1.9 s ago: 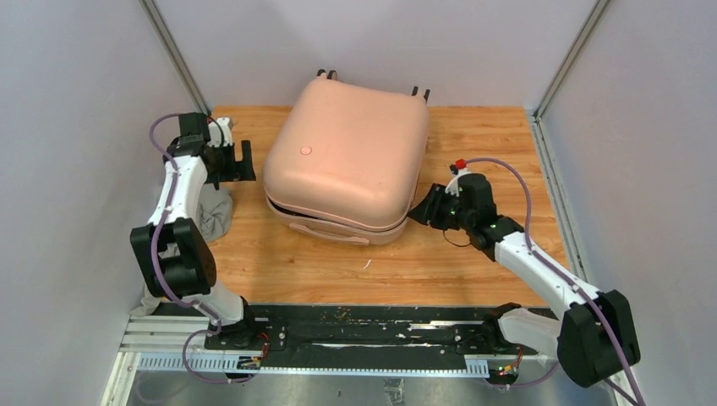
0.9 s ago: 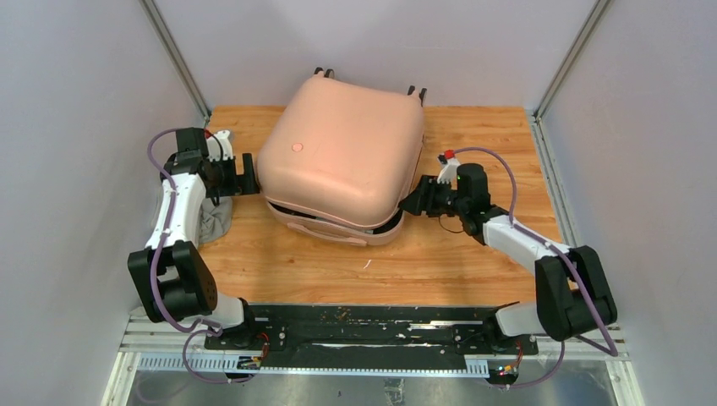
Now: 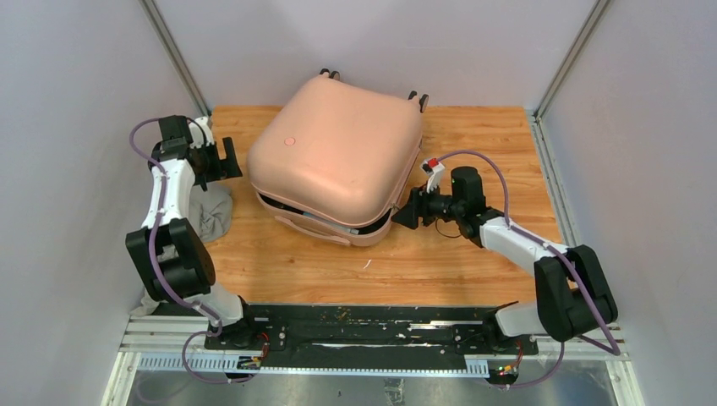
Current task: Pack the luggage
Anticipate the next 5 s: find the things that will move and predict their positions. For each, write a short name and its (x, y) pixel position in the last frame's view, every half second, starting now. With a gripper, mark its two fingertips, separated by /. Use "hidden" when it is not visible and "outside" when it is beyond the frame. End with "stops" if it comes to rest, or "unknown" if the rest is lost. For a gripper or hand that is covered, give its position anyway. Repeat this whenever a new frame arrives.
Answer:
robot's left gripper: (212, 180)/(241, 173) (216, 175)/(243, 167) (222, 179)/(249, 172) (222, 183)/(250, 177) (222, 183)/(250, 177) (222, 183)/(250, 178) (222, 184)/(250, 179) (222, 184)/(250, 179) (225, 183)/(251, 179) (230, 189)/(254, 185) (230, 190)/(254, 186)
robot's right gripper: (393, 217)/(403, 211) (391, 219)/(399, 212) (395, 212)/(398, 209) (396, 213)/(400, 209) (395, 215)/(403, 207) (392, 215)/(398, 206) (393, 210)/(395, 208) (395, 208)/(396, 208) (393, 214)/(393, 214) (380, 237)/(380, 237) (397, 220)/(410, 208)

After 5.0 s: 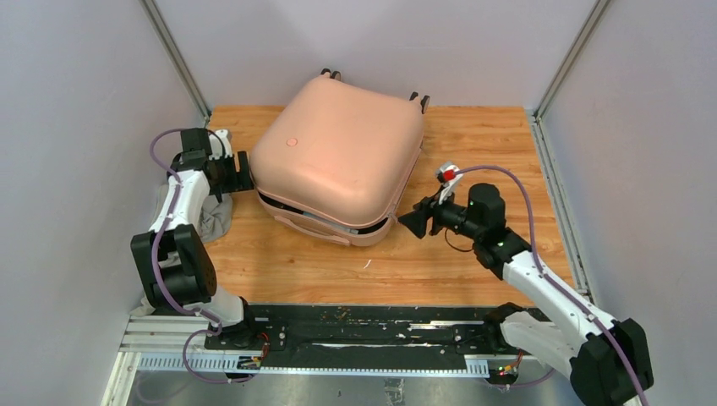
robot's left gripper: (230, 190)/(254, 186) (224, 174)/(249, 170) (228, 176)/(252, 170) (231, 178)/(253, 173) (235, 179)/(254, 175) (245, 183)/(262, 181) (248, 183)/(264, 181) (250, 183)/(264, 181) stops
robot's right gripper: (398, 219)/(411, 208) (393, 221)/(406, 210) (386, 218)/(393, 211) (388, 214)/(390, 212) (389, 216)/(391, 214) (370, 249)/(370, 249) (408, 212)/(425, 202) (396, 223)/(409, 213) (400, 221)/(400, 221) (400, 225)/(409, 218) (398, 225)/(413, 212)

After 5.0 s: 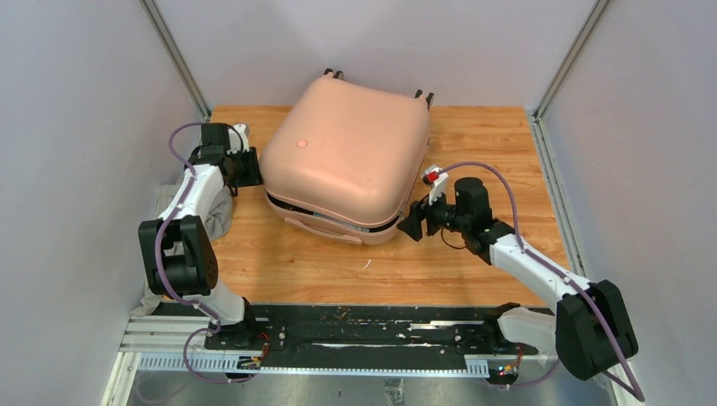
robot's right gripper: (398, 225)/(413, 212) (397, 222)/(402, 217) (400, 219)/(400, 218) (401, 221)/(401, 221) (391, 244)/(394, 241) (406, 223)/(428, 210) (395, 228)/(407, 215) (397, 226)/(406, 217) (403, 220)/(403, 219) (404, 220)/(404, 220) (386, 250)/(386, 250)

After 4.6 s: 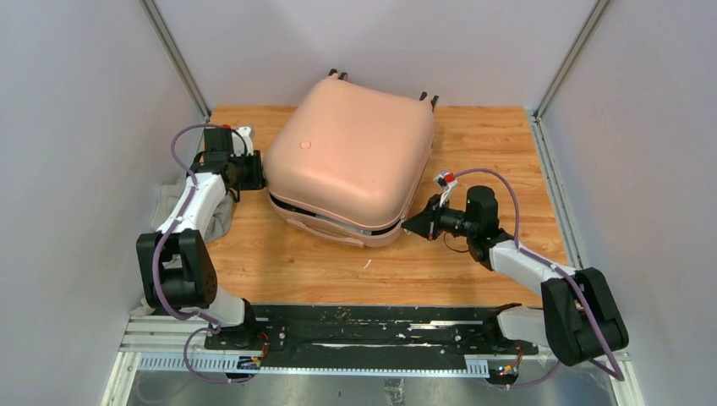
pink hard-shell suitcase: (350, 160) (356, 167) (363, 174) (347, 162) (335, 156) stops
robot's left gripper: (258, 184)/(267, 184) (261, 187)/(271, 187) (256, 184)/(268, 186) (257, 194)/(271, 195) (236, 200)/(249, 201) (233, 196)/(249, 192) (244, 194)/(260, 190) (247, 193)/(264, 190) stops
robot's right gripper: (402, 224)/(402, 224) (386, 253)/(388, 251) (426, 223)/(444, 224) (434, 177)/(444, 181) (409, 148)/(424, 151) (412, 187)/(431, 178) (403, 215)/(414, 195) (401, 216)/(410, 197) (405, 204)/(410, 195) (407, 201)/(407, 200) (410, 202)/(410, 202)

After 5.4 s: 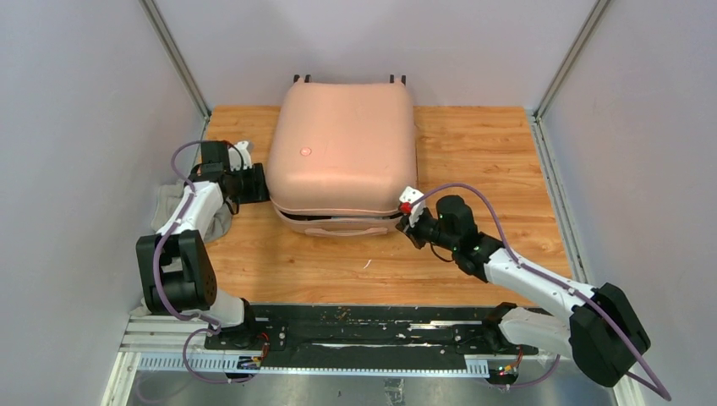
robot's left gripper: (259, 199)/(273, 197) (260, 199)/(275, 198) (257, 198)/(272, 196) (245, 185)/(260, 183) (254, 188)/(269, 186) (257, 174)/(271, 172) (273, 166)/(291, 181) (318, 171)/(322, 206) (369, 196)/(355, 222) (374, 197)/(359, 216) (355, 176)/(344, 198)
robot's right gripper: (396, 225)/(396, 225) (424, 190)/(443, 178) (413, 194)/(424, 178) (395, 201)/(402, 186) (405, 206)/(416, 190) (410, 206)/(421, 191) (412, 202)/(424, 191) (428, 189)/(443, 180) (422, 202)/(434, 196) (420, 200)/(425, 197) (406, 197)/(408, 195)

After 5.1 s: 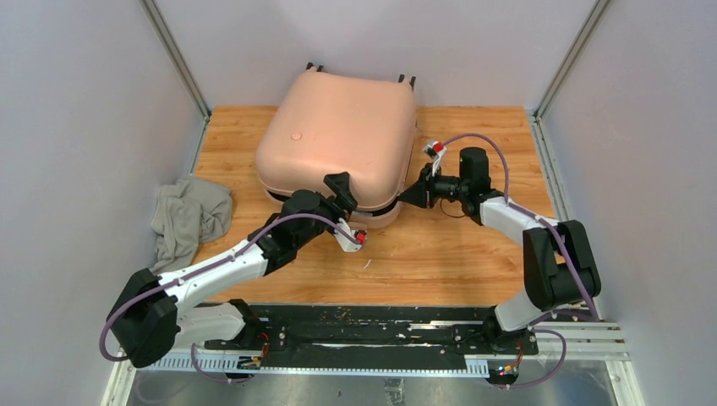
pink hard-shell suitcase: (337, 149) (337, 149) (337, 149) (337, 149) (337, 149) (337, 151) (335, 156) (334, 160) (335, 162) stops
robot's left gripper: (344, 174)/(335, 196) (337, 178)/(331, 200) (342, 193)/(334, 216) (342, 192)/(334, 215) (343, 188)/(337, 211) (352, 190)/(344, 210) (362, 191)/(354, 215) (371, 164)/(368, 191) (275, 93)/(297, 123) (216, 131)/(243, 137) (229, 135)/(254, 138)
robot's right gripper: (398, 197)/(399, 196) (401, 207)/(409, 198) (403, 206)/(415, 191) (401, 207)/(404, 201) (401, 205)/(402, 204) (398, 212)/(399, 212) (392, 223)/(392, 222) (376, 240)/(376, 239) (396, 229)/(405, 226) (410, 202)/(418, 204) (408, 187)/(415, 190)

